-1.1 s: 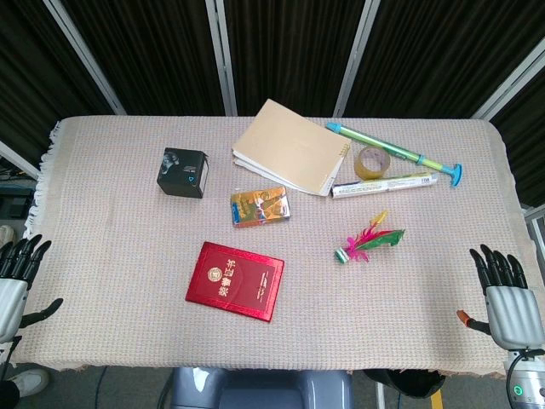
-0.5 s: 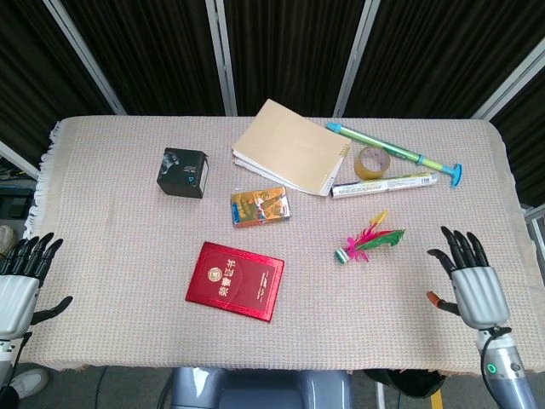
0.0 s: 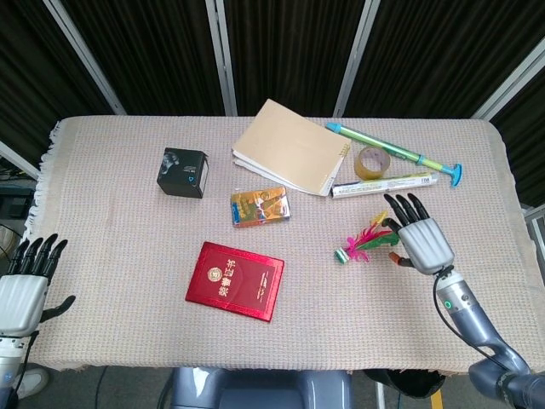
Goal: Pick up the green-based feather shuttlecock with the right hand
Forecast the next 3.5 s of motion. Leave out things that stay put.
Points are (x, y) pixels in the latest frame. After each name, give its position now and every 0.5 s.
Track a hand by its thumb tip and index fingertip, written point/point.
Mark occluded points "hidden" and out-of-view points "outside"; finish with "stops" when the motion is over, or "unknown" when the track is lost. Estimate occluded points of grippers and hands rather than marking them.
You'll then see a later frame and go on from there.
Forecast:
feather shuttlecock: (369, 241) (369, 241) (369, 242) (369, 245) (365, 250) (356, 265) (351, 274) (351, 275)
left hand: (74, 297)/(66, 241) (74, 294)/(66, 238) (73, 293)/(66, 238) (72, 293)/(64, 237) (74, 296)/(67, 240) (75, 303)/(69, 246) (69, 305)/(61, 246) (67, 307)/(58, 247)
right hand: (391, 254)/(383, 224) (395, 248)/(386, 218) (395, 251)/(388, 226) (399, 251)/(395, 238) (394, 260)/(392, 250) (377, 283)/(371, 272) (356, 298)/(344, 291) (358, 302)/(328, 281)

